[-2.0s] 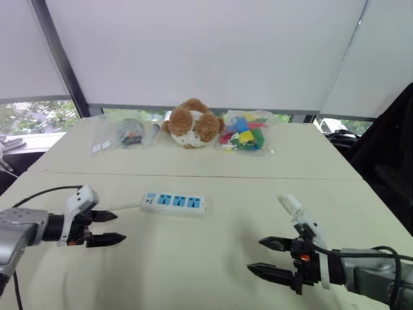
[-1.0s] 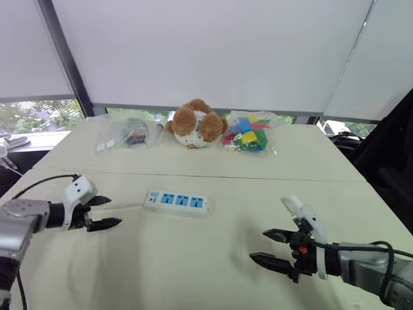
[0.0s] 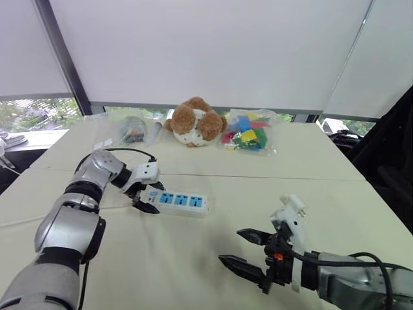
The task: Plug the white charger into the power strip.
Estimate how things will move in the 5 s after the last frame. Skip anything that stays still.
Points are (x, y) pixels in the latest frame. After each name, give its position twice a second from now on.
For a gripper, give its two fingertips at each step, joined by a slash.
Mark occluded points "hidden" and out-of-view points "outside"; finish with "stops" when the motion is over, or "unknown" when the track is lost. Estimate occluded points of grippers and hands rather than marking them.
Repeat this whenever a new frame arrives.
white power strip with blue sockets: (176, 204) (176, 205) (183, 215) (189, 217) (191, 216) (192, 215) (192, 212) (192, 210) (190, 212) (190, 213) (188, 216)
white charger: (295, 205) (295, 205) (296, 206) (299, 207) (302, 207) (296, 203) (268, 190) (240, 177) (212, 173) (191, 182) (191, 190)
left gripper: (160, 212)/(165, 190) (159, 216)/(161, 194) (164, 225)/(169, 201) (169, 227)/(175, 203) (172, 227)/(176, 202) (173, 226)/(177, 201) (174, 224)/(177, 200) (176, 222)/(177, 198) (172, 223)/(176, 198) (170, 222)/(175, 198) (168, 224)/(174, 199)
right gripper: (218, 256)/(236, 232) (223, 250)/(243, 229) (233, 246)/(253, 227) (252, 231)/(270, 216) (275, 211)/(290, 201) (284, 195)/(295, 188) (256, 184)/(267, 177) (229, 173)/(239, 166) (201, 169)/(211, 162) (181, 179)/(190, 172) (181, 186)/(190, 179)

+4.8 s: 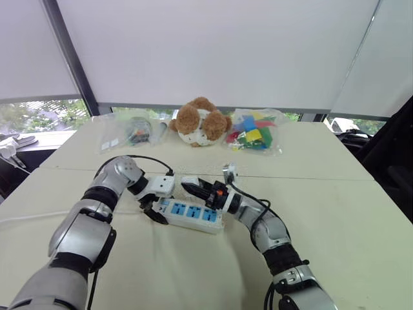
white charger: (190, 187) (191, 193) (192, 193) (191, 194) (190, 197) (191, 199) (196, 200) (198, 201) (196, 204) (195, 207) (194, 208)
right gripper: (181, 184)/(190, 177) (182, 190)/(190, 182) (183, 189)/(192, 183) (181, 191)/(190, 184) (180, 194)/(189, 187) (181, 197)/(190, 190) (180, 203)/(193, 189) (184, 203)/(195, 191) (187, 204)/(195, 196) (186, 208)/(194, 198) (185, 210)/(194, 200)

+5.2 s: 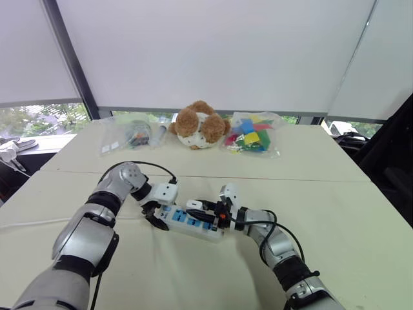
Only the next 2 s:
right gripper: (185, 211)/(194, 200) (187, 215)/(195, 204) (193, 223)/(202, 207) (217, 243)/(229, 219) (237, 246)/(252, 222)

